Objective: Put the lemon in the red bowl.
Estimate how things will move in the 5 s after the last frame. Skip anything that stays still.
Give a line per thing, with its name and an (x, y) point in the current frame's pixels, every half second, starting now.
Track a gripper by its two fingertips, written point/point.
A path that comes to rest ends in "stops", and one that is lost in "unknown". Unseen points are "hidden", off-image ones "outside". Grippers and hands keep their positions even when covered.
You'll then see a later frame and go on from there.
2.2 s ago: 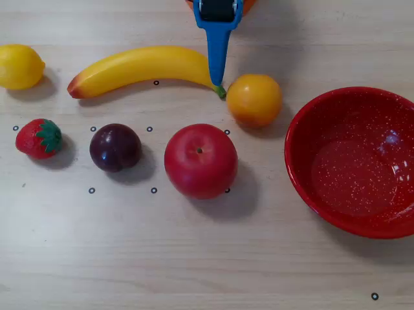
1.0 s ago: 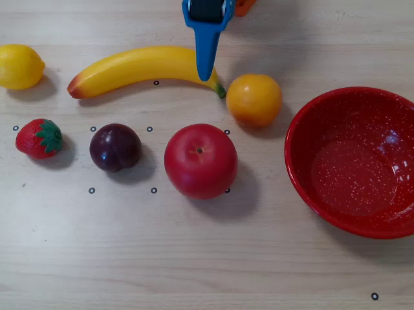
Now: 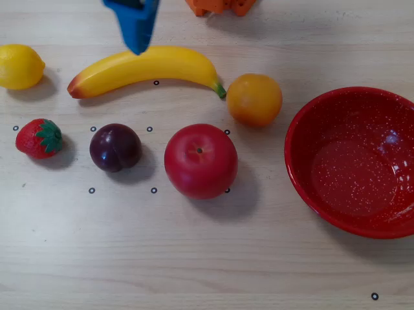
blue robot gripper: (141, 52)/(137, 54) (86, 55)/(79, 59) (49, 55)/(43, 61) (21, 38)/(15, 43) (8, 25)/(3, 43) (4, 24)/(0, 63) (9, 30)/(0, 86) (16, 36)/(0, 97) (19, 42)/(0, 102) (19, 47)/(0, 105) (22, 50)/(0, 107)

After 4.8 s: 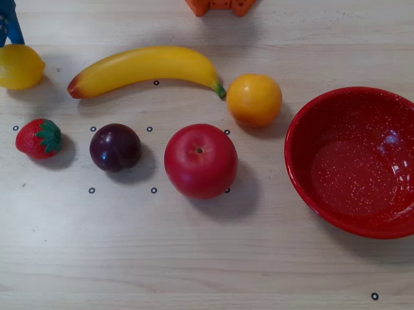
yellow lemon: (17, 67) (17, 67) (17, 67) (17, 67) (18, 67) (16, 65) (16, 65) (11, 37) (131, 29) (297, 36) (375, 96)
blue robot gripper: (22, 50)/(0, 107) (23, 51)/(0, 107) (24, 52)/(0, 106) (25, 54)/(2, 105) (25, 54)/(8, 100) (21, 50)/(7, 94) (21, 50)/(7, 94) (16, 26)/(0, 68) (128, 20)/(124, 65) (288, 29)/(306, 73) (354, 89)/(398, 130)

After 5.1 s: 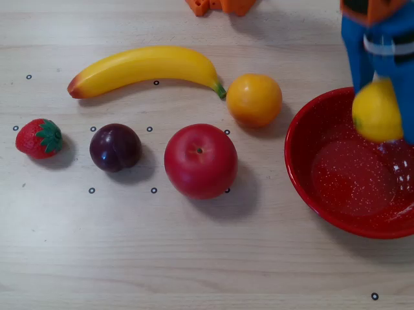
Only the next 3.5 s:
yellow lemon: (386, 110) (362, 145) (393, 174) (395, 178) (395, 180) stops
blue robot gripper: (362, 104)/(412, 143) (342, 138)/(390, 172) (346, 125)/(395, 154) (302, 76)/(309, 83) (223, 48)/(223, 50) (209, 74)/(208, 77) (209, 83)/(208, 86) (212, 82)/(212, 85)

